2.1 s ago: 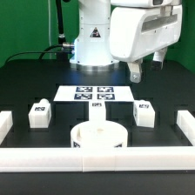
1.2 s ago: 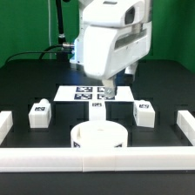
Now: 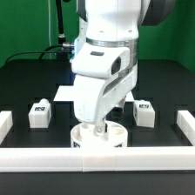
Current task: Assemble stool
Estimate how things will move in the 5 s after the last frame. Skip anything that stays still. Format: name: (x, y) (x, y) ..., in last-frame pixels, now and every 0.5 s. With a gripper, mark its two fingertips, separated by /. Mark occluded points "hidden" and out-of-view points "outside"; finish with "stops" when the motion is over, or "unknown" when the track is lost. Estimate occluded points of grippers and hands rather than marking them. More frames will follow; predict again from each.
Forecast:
round white stool seat: (99, 136) (98, 137) (97, 137) (99, 137) (109, 137) (135, 137) (160, 137) (166, 137) (167, 137) (166, 137) (165, 137)
gripper: (102, 131)/(115, 117) (100, 137)/(114, 122) (102, 135)/(111, 125) (106, 130)/(107, 129) (114, 131)/(115, 130) (146, 131)/(146, 130) (166, 131)/(166, 130) (172, 130)/(172, 129) (172, 130)/(173, 128) (162, 126)/(169, 111) (143, 103)/(154, 90)

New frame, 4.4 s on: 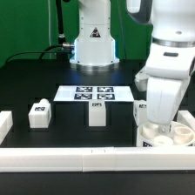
gripper: (166, 131)/(172, 117) (149, 106)/(159, 93) (122, 102)/(138, 90) (121, 101)/(148, 94) (129, 103)/(162, 101) (129, 108)/(162, 107) (127, 106)/(159, 105) (127, 110)/(158, 109) (125, 109)/(156, 109) (135, 115)/(155, 115) (138, 114)/(153, 114)

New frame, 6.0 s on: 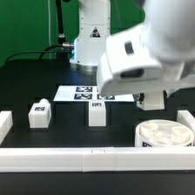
white stool leg: (150, 98) (155, 90) (168, 97) (169, 104) (168, 105) (168, 105) (172, 105) (173, 106) (169, 109) (168, 112) (168, 115)
gripper: (142, 97)/(159, 95) (147, 88)/(166, 86) (158, 90)/(178, 88) (157, 94)/(177, 92) (157, 95)/(177, 93) (160, 94)/(178, 92) (162, 90)/(180, 90) (165, 91)/(181, 91) (161, 95)/(177, 95) (160, 98)/(176, 97) (158, 102)/(174, 102)

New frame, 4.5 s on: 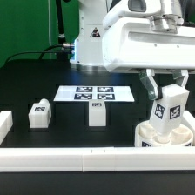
white stool leg: (168, 112) (168, 115) (169, 119) (172, 119) stops
gripper: (160, 98)/(176, 97) (158, 102)/(174, 102) (162, 107)/(177, 106) (155, 108)/(183, 107) (153, 102)/(184, 101) (154, 86)/(186, 86) (156, 85)/(186, 85) (167, 85)/(193, 82) (172, 86)/outside (167, 90)/(184, 82) (178, 103)/(174, 90)

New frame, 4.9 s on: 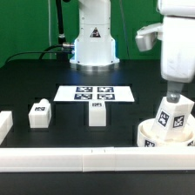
white stool leg: (172, 119) (172, 119) (172, 119) (172, 120) (173, 121) (174, 122) (177, 123) (182, 124) stops
gripper: (174, 99)/(174, 87) (180, 107)/(167, 92) (181, 114)/(164, 99) (175, 110)/(166, 102) (171, 109)/(170, 102) (167, 109)/(176, 104) (169, 108)/(186, 106) (171, 107)/(191, 107) (178, 107)/outside (174, 106)/outside (174, 89)/outside

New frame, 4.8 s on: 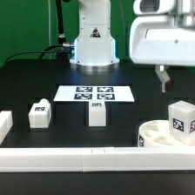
gripper: (173, 92)/outside (172, 91)/outside (176, 93)/outside (184, 98)/outside outside/(188, 92) outside/(175, 95) outside/(171, 102) (193, 114)/(177, 106) (186, 113)/(177, 105) (181, 112)/(180, 105) (178, 109)/(186, 105)

